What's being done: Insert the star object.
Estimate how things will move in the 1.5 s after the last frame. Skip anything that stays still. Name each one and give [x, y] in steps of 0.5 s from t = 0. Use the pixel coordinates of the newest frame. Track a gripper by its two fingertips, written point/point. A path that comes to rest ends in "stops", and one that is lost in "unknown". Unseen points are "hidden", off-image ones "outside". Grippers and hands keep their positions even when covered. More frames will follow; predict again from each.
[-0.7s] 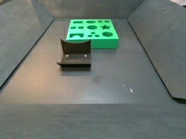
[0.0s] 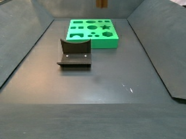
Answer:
brown star peg: [102, 0] [105, 11] [106, 17] [106, 25]
robot gripper: outside [102, 3]/[111, 3] [103, 9]/[112, 9] [103, 18]/[111, 19]

